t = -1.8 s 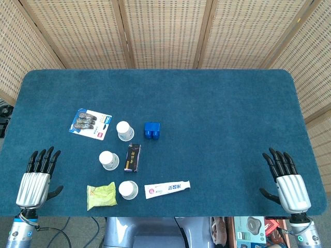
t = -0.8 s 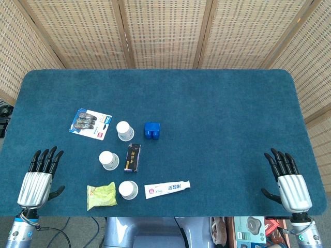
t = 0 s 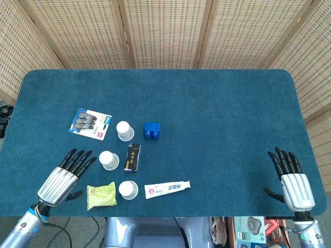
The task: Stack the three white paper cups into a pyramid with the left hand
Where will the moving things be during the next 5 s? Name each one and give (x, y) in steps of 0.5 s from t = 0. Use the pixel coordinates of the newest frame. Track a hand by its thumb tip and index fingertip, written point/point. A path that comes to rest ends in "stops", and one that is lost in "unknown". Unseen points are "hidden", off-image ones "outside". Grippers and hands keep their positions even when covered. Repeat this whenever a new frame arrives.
white paper cup: (128, 190) (128, 190) (128, 190) (128, 190) (128, 190) (127, 190) (121, 179) (101, 163) (82, 156) (81, 157) (86, 159)
left robot hand: (83, 191)/(96, 158) (97, 195)/(117, 165) (109, 195)/(125, 169) (116, 196)/(133, 174) (117, 197)/(135, 177) (115, 197)/(132, 178) (111, 188)/(125, 168) (91, 173)/(101, 152) (74, 166)/(80, 145) (73, 166)/(80, 146) (79, 167)/(85, 148)
right robot hand: (264, 188)/(268, 152) (266, 187)/(272, 151) (268, 187)/(274, 150) (270, 186)/(278, 150) (272, 185)/(280, 149) stops

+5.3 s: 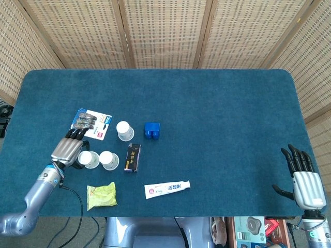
white paper cup: (125, 131) (125, 131) (125, 131) (125, 131) (125, 131) (125, 131) (125, 131) (125, 134) (122, 135) (119, 131) (110, 135)
left robot hand: (82, 167)/(88, 149) (83, 166)/(88, 148) (83, 166)/(90, 136) (80, 154)/(86, 121) (100, 141)/(107, 110) (115, 138)/(123, 110) (120, 141)/(126, 119) (119, 142)/(125, 122) (118, 142)/(122, 123) (115, 138)/(118, 119) (104, 144)/(109, 123)
right robot hand: (273, 185)/(281, 149) (272, 185)/(281, 149) (272, 185)/(280, 149) (271, 186)/(279, 149) (274, 184)/(284, 148) (278, 183)/(290, 146) (279, 182)/(291, 146) (280, 182)/(292, 146) (279, 182)/(291, 146) (278, 183)/(291, 146) (276, 184)/(288, 147)

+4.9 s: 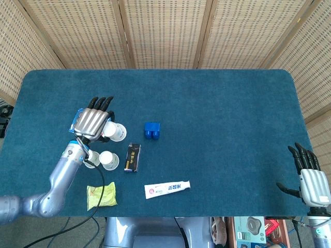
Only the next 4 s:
white paper cup: (114, 131) (92, 151) (88, 156) (88, 155) (91, 154) stops
left robot hand: (108, 139)/(113, 119) (85, 160)/(92, 139) (81, 165)/(88, 145) (82, 164)/(88, 144) (85, 162)/(91, 142) (87, 161)/(94, 138) (85, 161)/(94, 127) (75, 166)/(80, 126) (66, 179)/(62, 144)
right robot hand: (277, 183)/(289, 147) (275, 184)/(287, 148) (276, 184)/(287, 147) (276, 184)/(287, 147) (276, 184)/(288, 147) (276, 184)/(288, 147) (276, 184)/(288, 147) (275, 185)/(285, 148) (271, 186)/(279, 149)

